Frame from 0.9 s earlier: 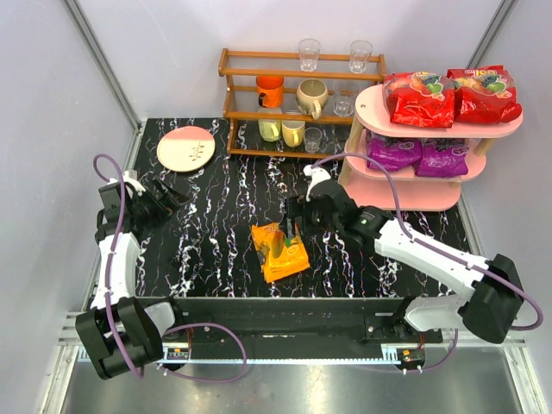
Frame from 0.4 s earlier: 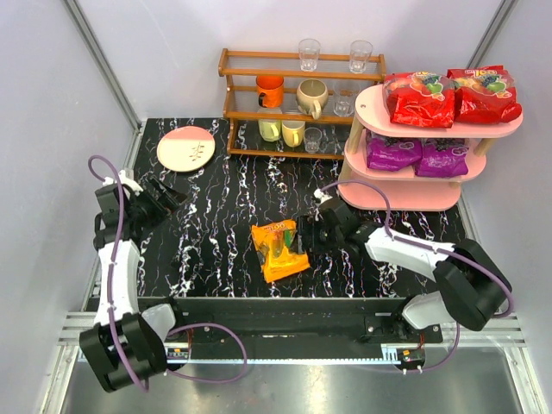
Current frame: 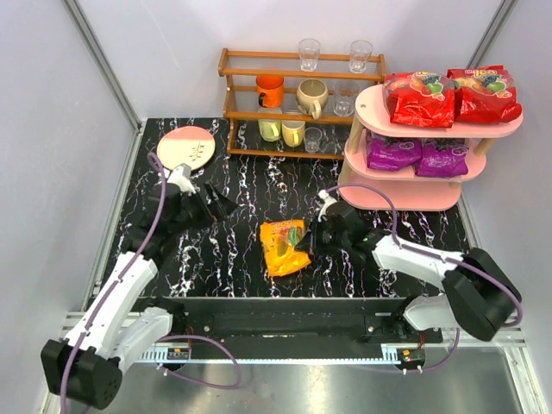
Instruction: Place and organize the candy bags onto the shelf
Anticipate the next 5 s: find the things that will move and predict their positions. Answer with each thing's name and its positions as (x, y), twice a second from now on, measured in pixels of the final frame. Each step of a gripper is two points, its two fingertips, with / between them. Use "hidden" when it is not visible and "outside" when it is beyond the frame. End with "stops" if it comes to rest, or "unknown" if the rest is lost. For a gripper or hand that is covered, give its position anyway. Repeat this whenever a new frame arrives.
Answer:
orange candy bag: (285, 248) (297, 248) (310, 249) (322, 245) (339, 235) (363, 219) (369, 210) (372, 204) (376, 204) (378, 200) (380, 187)
robot's left gripper: (214, 214)/(236, 205) (263, 267)/(284, 265) (288, 253)/(294, 252) (299, 256)/(306, 255) (318, 250)/(318, 250) (348, 225)/(348, 225) (353, 216)/(353, 216) (356, 209)/(356, 209) (359, 208)/(359, 208) (365, 199)/(365, 199) (365, 186)/(365, 186)
robot's right gripper: (297, 248)/(297, 248) (309, 251)/(309, 251) (321, 254)/(321, 254) (330, 253)/(330, 253) (343, 247)/(343, 247) (377, 223)/(377, 223) (383, 214)/(383, 214) (386, 197)/(398, 207) (403, 181)/(423, 196) (401, 189)/(422, 204) (402, 189)/(423, 204)

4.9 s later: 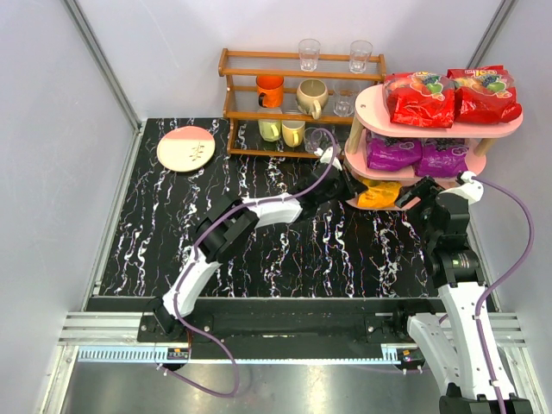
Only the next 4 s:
robot's left gripper: (365, 186)/(365, 186) (366, 181)/(366, 181) (357, 191)/(369, 186) (348, 209)/(364, 205) (279, 221)/(305, 216) (213, 239)/(240, 233) (191, 221)/(220, 212) (182, 212)/(209, 202) (176, 214)/(203, 203)
robot's right gripper: (402, 189)/(423, 204) (402, 189)/(424, 204) (402, 189)/(424, 204) (404, 190)/(427, 206) (397, 202)/(422, 217) (380, 214)/(403, 227) (365, 220)/(387, 231) (354, 216)/(382, 222) (378, 207)/(407, 215)

